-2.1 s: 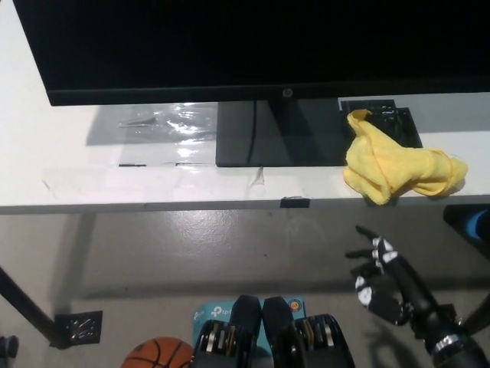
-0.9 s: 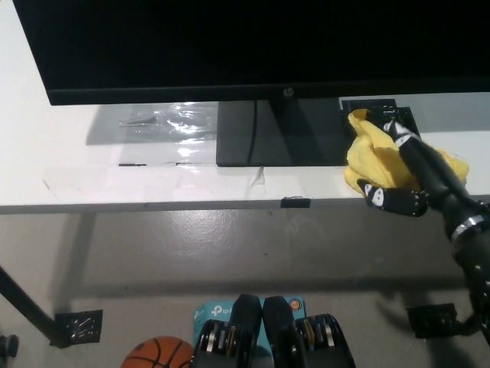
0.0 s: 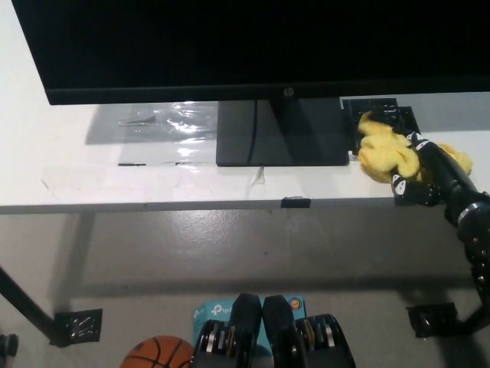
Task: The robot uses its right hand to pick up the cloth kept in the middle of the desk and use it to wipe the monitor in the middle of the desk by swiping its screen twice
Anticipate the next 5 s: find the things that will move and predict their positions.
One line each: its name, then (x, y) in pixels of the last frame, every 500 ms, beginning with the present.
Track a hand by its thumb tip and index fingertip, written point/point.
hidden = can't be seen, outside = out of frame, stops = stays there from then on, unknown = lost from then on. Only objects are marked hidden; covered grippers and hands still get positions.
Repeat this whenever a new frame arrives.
yellow cloth: (407, 156) (390, 178) (400, 173) (445, 140) (459, 94) (399, 51) (347, 26) (239, 36) (228, 38) (295, 39) (377, 48)
black HP monitor: (266, 55) (266, 55) (266, 55) (266, 55) (266, 55) (259, 55) (245, 54) (252, 52) stops
right robot hand: (394, 172)/(393, 130) (378, 151)/(385, 132) (414, 137)/(427, 127) (458, 116)/(480, 115) outside (419, 2)/(444, 1) (342, 0)/(366, 0) (222, 0)/(244, 0) (213, 0)/(236, 0) (287, 1)/(310, 0) (380, 3)/(401, 0)

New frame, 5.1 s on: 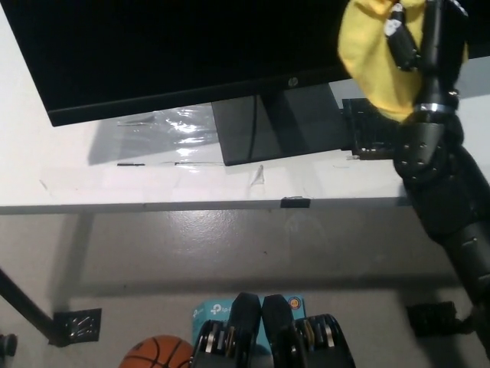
yellow cloth: (394, 50) (400, 53) (359, 38) (288, 21) (208, 22) (220, 40) (302, 82) (378, 131) (419, 153) (407, 162) (397, 168)
right robot hand: (399, 3)/(420, 0) (411, 7)/(434, 0) (361, 0)/(385, 0) (280, 0)/(304, 0) (187, 0)/(211, 0) (197, 3)/(220, 0) (291, 32)/(309, 19) (369, 92)/(378, 68) (412, 114)/(414, 91) (390, 148)/(395, 104) (371, 175)/(381, 108)

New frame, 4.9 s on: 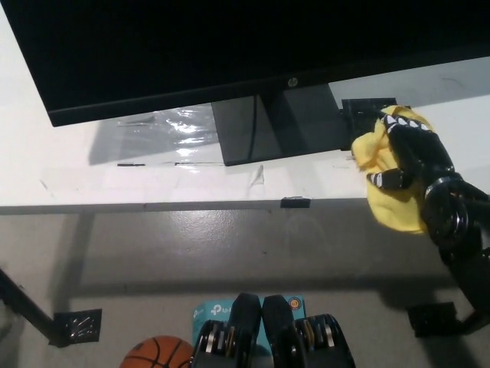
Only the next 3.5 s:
yellow cloth: (397, 169) (397, 163) (399, 163) (407, 175) stops
right robot hand: (367, 177)/(378, 114) (386, 164)/(391, 84) (397, 167)/(401, 84) (447, 187)/(438, 106) outside outside (375, 305)/(365, 271) (370, 318)/(363, 289)

